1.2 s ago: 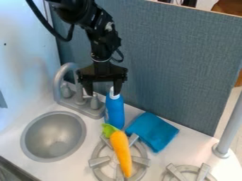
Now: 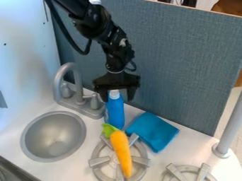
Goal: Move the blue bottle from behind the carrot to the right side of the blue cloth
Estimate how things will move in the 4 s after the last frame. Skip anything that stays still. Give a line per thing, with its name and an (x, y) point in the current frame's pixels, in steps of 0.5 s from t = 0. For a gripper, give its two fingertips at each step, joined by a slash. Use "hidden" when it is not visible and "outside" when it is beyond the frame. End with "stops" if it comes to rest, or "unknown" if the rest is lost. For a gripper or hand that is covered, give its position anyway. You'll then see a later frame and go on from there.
blue bottle with white cap: (115, 110) (115, 110) (116, 110) (119, 107) (134, 103) (166, 121) (186, 137) (193, 142) (196, 142)
black robot gripper: (105, 102)/(130, 101) (107, 100)/(126, 100) (109, 99)/(125, 100) (113, 96)/(127, 96) (126, 90)/(141, 90) (159, 107)/(175, 109) (180, 122)/(197, 126) (188, 127)/(205, 132) (185, 126)/(211, 136)

